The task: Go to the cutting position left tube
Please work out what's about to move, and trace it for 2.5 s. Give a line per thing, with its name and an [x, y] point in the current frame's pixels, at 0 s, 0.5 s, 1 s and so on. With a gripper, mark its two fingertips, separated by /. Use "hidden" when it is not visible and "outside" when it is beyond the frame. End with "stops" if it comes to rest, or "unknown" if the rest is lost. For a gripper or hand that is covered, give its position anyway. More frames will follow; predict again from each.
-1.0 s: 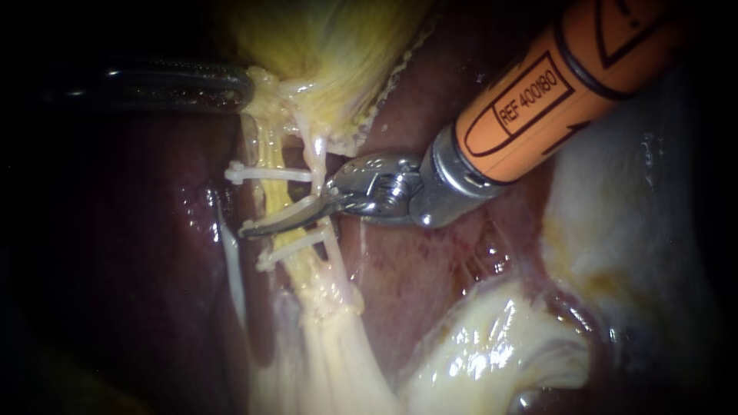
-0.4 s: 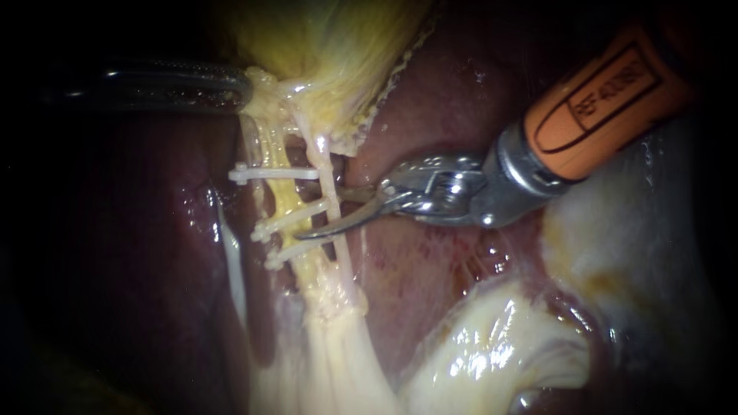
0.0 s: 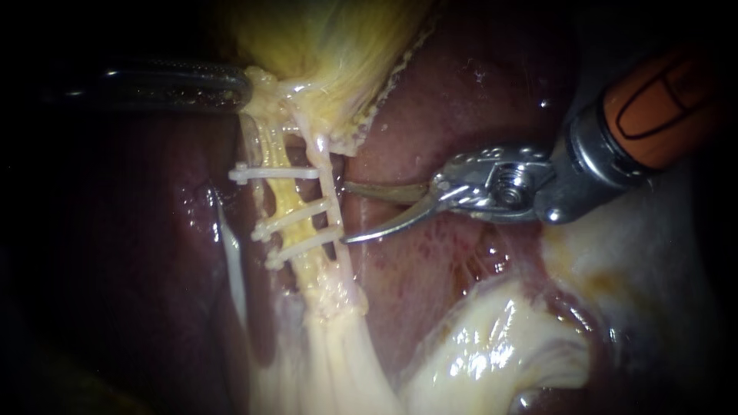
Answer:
yellowish tissue tube: [289, 211] [289, 211] [291, 209] [279, 212] stops
right gripper: [343, 241]/[343, 186] [312, 246]/[315, 193] [303, 224]/[315, 179] [261, 242]/[279, 202] [223, 250]/[239, 214] [207, 227]/[214, 189]

